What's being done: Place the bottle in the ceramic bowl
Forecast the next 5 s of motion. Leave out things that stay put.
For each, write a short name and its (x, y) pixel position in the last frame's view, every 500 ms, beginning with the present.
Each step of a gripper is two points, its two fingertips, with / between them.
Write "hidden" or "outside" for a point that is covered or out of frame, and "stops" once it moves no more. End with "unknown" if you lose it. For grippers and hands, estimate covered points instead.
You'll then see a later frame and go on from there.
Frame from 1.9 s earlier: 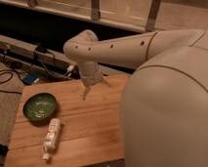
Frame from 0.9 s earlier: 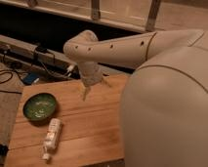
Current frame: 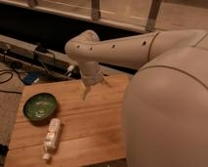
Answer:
robot's right gripper: (86, 99)/(108, 88) (71, 106)/(95, 99) (64, 111)/(89, 102) (59, 119)/(83, 109) (50, 132)/(74, 121) (33, 137)/(57, 122) (33, 136)/(58, 121) (39, 136)/(62, 122) (43, 137)/(65, 124) (39, 140)/(62, 127) (39, 141)/(61, 128)

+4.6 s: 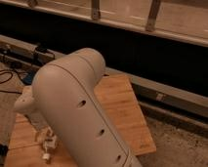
clear plastic bottle with white label: (52, 138) (51, 142) (52, 141) (53, 140) (53, 131) (52, 121) (44, 106) (38, 97) (37, 96) (37, 96) (37, 99)
robot's right gripper: (38, 141)/(60, 128) (39, 141)/(60, 129) (46, 139)/(54, 134) (49, 136)/(51, 135) (50, 134)/(51, 133) (48, 121)/(50, 120) (37, 101)/(38, 100) (25, 96)/(26, 94) (25, 96)/(27, 94) (23, 100)/(29, 91) (20, 104)/(31, 86)

